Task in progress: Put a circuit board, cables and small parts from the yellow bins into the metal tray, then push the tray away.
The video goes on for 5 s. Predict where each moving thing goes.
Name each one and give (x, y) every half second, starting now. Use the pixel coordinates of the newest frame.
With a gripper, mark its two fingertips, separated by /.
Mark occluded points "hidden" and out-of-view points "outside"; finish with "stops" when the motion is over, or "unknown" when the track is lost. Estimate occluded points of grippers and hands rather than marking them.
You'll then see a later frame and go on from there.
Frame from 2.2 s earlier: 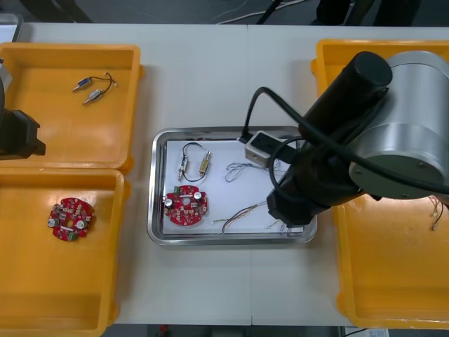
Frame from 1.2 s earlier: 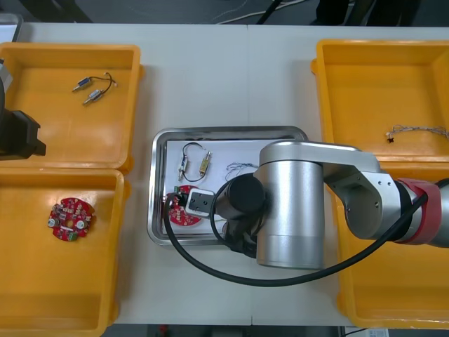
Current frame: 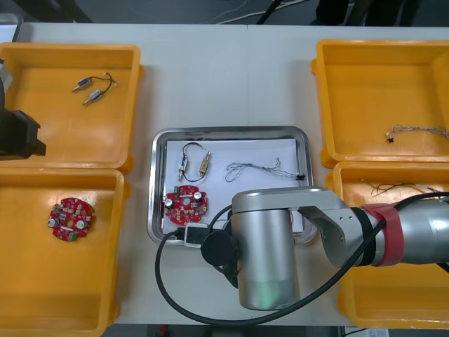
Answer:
metal tray: (232, 185) (232, 185) (233, 185) (232, 179) (230, 165) (231, 150) (229, 133) (227, 115) (228, 101) (227, 90) (227, 81)
red circuit board: (186, 205) (186, 205) (187, 203) (186, 195) (184, 182) (185, 167) (185, 151) (184, 133) (186, 119) (186, 109) (187, 100)
pair of small wired metal parts: (194, 162) (194, 162) (196, 161) (198, 154) (196, 142) (196, 128) (195, 113) (194, 97) (196, 84) (195, 74) (195, 66)
grey cable with black connector: (263, 171) (263, 171) (265, 171) (265, 166) (263, 153) (263, 139) (261, 123) (258, 106) (259, 95) (257, 83) (257, 73)
multicoloured cable: (255, 216) (255, 216) (256, 216) (255, 209) (252, 195) (253, 179) hidden hidden (249, 129) (249, 117) (250, 108)
right gripper: (236, 232)/(238, 238) (234, 230)/(235, 235) (234, 229)/(235, 234) (232, 225)/(234, 230) (231, 211)/(232, 217) (233, 195)/(235, 201) (233, 176)/(235, 182) (233, 156)/(234, 161) (234, 141)/(235, 146) (235, 128)/(236, 134) (236, 118)/(237, 124)

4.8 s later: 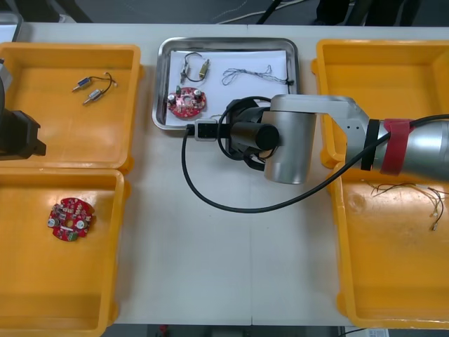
metal tray: (227, 84) (228, 78) (230, 73) stops
red circuit board: (187, 103) (189, 97) (191, 91) (192, 87) stops
pair of small wired metal parts: (194, 68) (196, 63) (198, 57) stops
grey cable with black connector: (256, 76) (257, 70) (258, 63) (259, 60) stops
multicoloured cable: (249, 110) (251, 104) (252, 98) (253, 94) (253, 94) hidden (253, 94) stops
right gripper: (235, 121)/(236, 126) (237, 114)/(239, 120) (239, 108)/(241, 113) (240, 104)/(241, 110) (235, 118)/(237, 124) (243, 133)/(247, 138) (275, 136)/(280, 140) (315, 133)/(320, 139) (356, 129)/(360, 138) (393, 140)/(396, 149) (419, 161)/(422, 171)

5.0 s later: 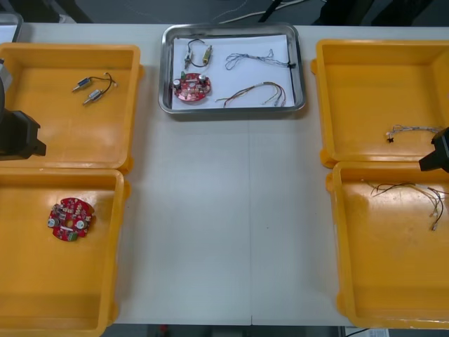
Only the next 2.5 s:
right gripper: (419, 161)/(422, 171) (429, 170)/(432, 179) (432, 173)/(435, 181) stops

